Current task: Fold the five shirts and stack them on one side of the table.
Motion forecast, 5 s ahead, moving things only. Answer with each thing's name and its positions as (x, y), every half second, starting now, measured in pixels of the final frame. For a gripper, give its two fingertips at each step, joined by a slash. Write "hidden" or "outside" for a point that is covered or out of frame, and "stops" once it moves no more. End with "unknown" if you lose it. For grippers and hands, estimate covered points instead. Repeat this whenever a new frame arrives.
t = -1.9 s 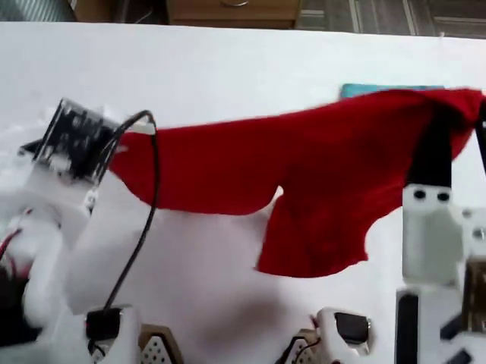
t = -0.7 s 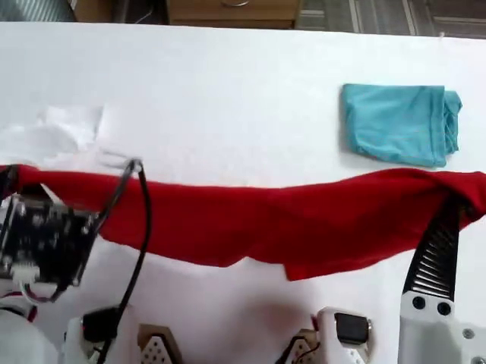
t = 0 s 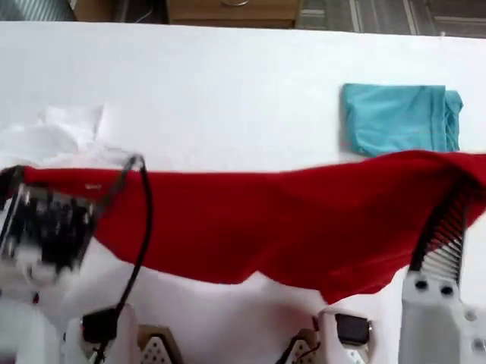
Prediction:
red shirt: (262, 220) (235, 178) (235, 159) (234, 152) (235, 161) (236, 172) (235, 180) (237, 190) (239, 200) (235, 202) (235, 204)
left gripper: (18, 170)/(26, 176) (86, 114)/(93, 118) (104, 76)/(111, 79) (120, 67)/(127, 71) (126, 87)/(132, 91) (129, 113)/(136, 116) (129, 131)/(135, 134) (131, 180)/(137, 184) (137, 223)/(143, 226) (128, 238)/(137, 241) (108, 201)/(122, 205)
right gripper: (465, 180)/(481, 183) (363, 55)/(373, 53) (349, 41)/(358, 39) (338, 38)/(347, 36) (331, 62)/(339, 60) (325, 93)/(333, 90) (323, 118)/(331, 115) (329, 168)/(336, 166) (336, 240)/(344, 237) (333, 254)/(342, 250) (326, 219)/(341, 214)

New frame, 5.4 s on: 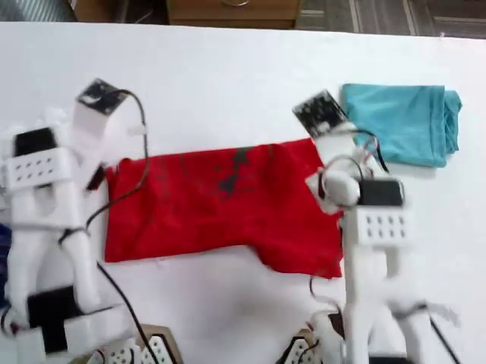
red shirt: (234, 205) (234, 205) (249, 190) (252, 187) (252, 187) (251, 187) (250, 187) (251, 186) (252, 185) stops
left gripper: (93, 171)/(111, 176) (114, 165)/(132, 171) (120, 150)/(128, 152) (126, 156)/(135, 159) (158, 180)/(171, 183) (159, 146)/(173, 149) (162, 142)/(176, 144) (154, 144)/(165, 147) (131, 148)/(140, 149) (127, 152)/(135, 153) (149, 173)/(159, 176)
right gripper: (320, 191)/(340, 185) (306, 156)/(323, 150) (320, 144)/(329, 142) (335, 137)/(343, 135) (336, 131)/(345, 130) (336, 131)/(345, 130) (305, 145)/(314, 142) (299, 149)/(308, 147) (302, 149)/(310, 147) (312, 142)/(320, 140) (328, 136)/(336, 135)

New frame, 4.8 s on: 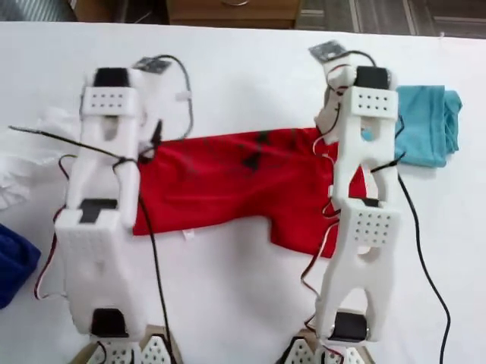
red shirt: (255, 184) (255, 184) (254, 184) (253, 184) (252, 185) (247, 185) stops
left gripper: (144, 155)/(153, 157) (150, 184)/(160, 188) (146, 184)/(155, 187) (145, 182)/(154, 185) (146, 193)/(154, 196) (143, 192)/(151, 195) (143, 187)/(151, 189) (151, 187)/(159, 189) (155, 187)/(163, 189) stops
right gripper: (325, 132)/(333, 130) (326, 163)/(335, 161) (320, 206)/(329, 203) (319, 213)/(327, 211) (321, 209)/(329, 207) (322, 207)/(330, 204) (322, 209)/(330, 206) (292, 234)/(304, 226) (285, 251)/(300, 241) stops

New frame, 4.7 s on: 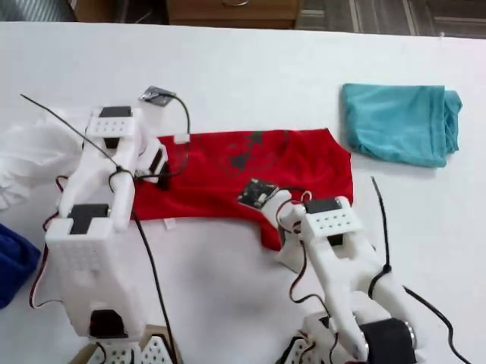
red shirt: (246, 185) (246, 185) (246, 185) (245, 187) (241, 177) (239, 170) stops
right gripper: (283, 253)/(299, 243) (283, 250)/(299, 240) (282, 250)/(297, 240) (286, 245)/(292, 240) (296, 199)/(303, 195) (298, 162)/(306, 158) (298, 145)/(307, 141) (295, 151)/(305, 147) (277, 160)/(287, 155) (267, 165)/(276, 159) (285, 152)/(294, 147)

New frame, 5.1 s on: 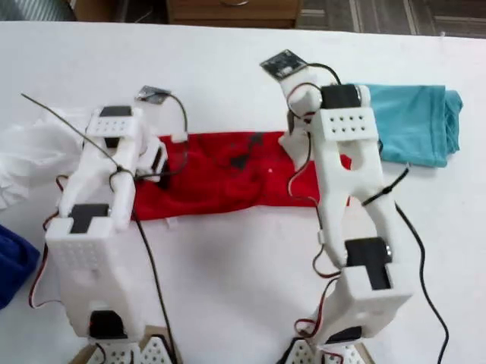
red shirt: (238, 172) (236, 173) (236, 173) (217, 176) (210, 177) (223, 175) (235, 174) (243, 172) (244, 171) (246, 170) (250, 171)
left gripper: (152, 186)/(165, 189) (124, 182)/(145, 187) (125, 187)/(152, 192) (114, 190)/(129, 193) (128, 189)/(136, 191) (179, 181)/(186, 184) (231, 173)/(237, 177) (265, 166)/(271, 170) (273, 160)/(279, 164) (272, 154)/(279, 159) (244, 148)/(255, 154)
right gripper: (291, 148)/(301, 143) (297, 150)/(307, 146) (297, 152)/(307, 147) (315, 158)/(325, 154) (327, 169)/(338, 166) (329, 188)/(341, 186) (331, 207)/(344, 205) (332, 218)/(345, 217) stops

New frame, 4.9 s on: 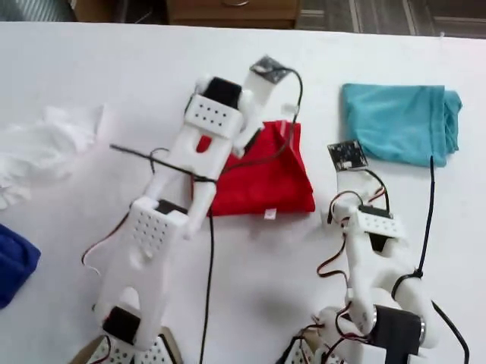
left gripper: (241, 148)/(252, 154) (256, 149)/(267, 155) (262, 149)/(273, 155) (237, 146)/(248, 151) (212, 142)/(222, 146) (196, 180)/(205, 184) (192, 196)/(200, 201) stops
right gripper: (332, 218)/(345, 217) (332, 218)/(345, 217) (333, 212)/(347, 211) (337, 182)/(353, 181) (341, 152)/(359, 152) (295, 128)/(313, 125) (272, 128)/(291, 123) (274, 132)/(291, 128) (282, 128)/(292, 125) (296, 128)/(304, 127) (288, 125)/(301, 123)

